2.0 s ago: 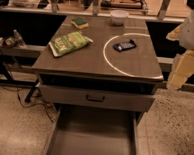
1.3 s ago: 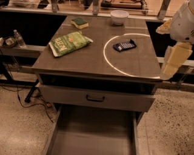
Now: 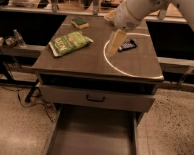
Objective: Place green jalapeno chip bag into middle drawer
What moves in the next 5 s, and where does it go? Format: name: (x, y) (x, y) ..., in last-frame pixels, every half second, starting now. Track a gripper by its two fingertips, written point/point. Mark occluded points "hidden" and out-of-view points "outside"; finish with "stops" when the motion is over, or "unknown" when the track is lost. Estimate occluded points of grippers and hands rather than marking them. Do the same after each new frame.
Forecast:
green jalapeno chip bag: (70, 43) (70, 43) (70, 43) (70, 43) (70, 41) (73, 40) (77, 35) (82, 29) (88, 25) (98, 35) (107, 45)
robot gripper with yellow fingers: (105, 18)/(109, 55) (91, 20)/(92, 54) (84, 22)/(81, 53) (81, 26)/(76, 51) (80, 31)/(75, 47) (81, 35)/(79, 43) (83, 32)/(82, 38) (89, 25)/(88, 31) (97, 20)/(95, 27) (108, 27)/(107, 36) (120, 35)/(119, 45)

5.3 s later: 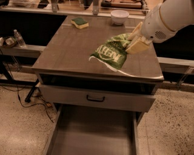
green jalapeno chip bag: (114, 51) (120, 71) (126, 91) (130, 108) (129, 118) (125, 126) (116, 129) (108, 133) (104, 134) (104, 133) (104, 132)
robot gripper with yellow fingers: (127, 39)/(127, 51) (134, 59)/(134, 71) (140, 78)/(140, 90) (144, 94)/(144, 107) (142, 104)/(143, 117) (138, 113)/(139, 125) (129, 118)/(128, 129) (118, 123)/(117, 133) (115, 125)/(113, 134) (114, 125)/(112, 134) (114, 125)/(111, 133)

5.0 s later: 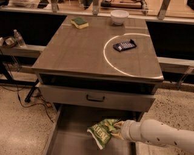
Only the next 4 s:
green jalapeno chip bag: (104, 132) (102, 133) (100, 134) (100, 135) (100, 136) (101, 138) stops
robot gripper with yellow fingers: (114, 125)/(111, 133) (111, 127)/(109, 134) (109, 128)/(106, 135) (108, 129)/(105, 136) (108, 130)/(104, 137) (120, 122)/(108, 146) (135, 119)/(120, 148) (147, 120)/(138, 137) (158, 122)/(156, 126)

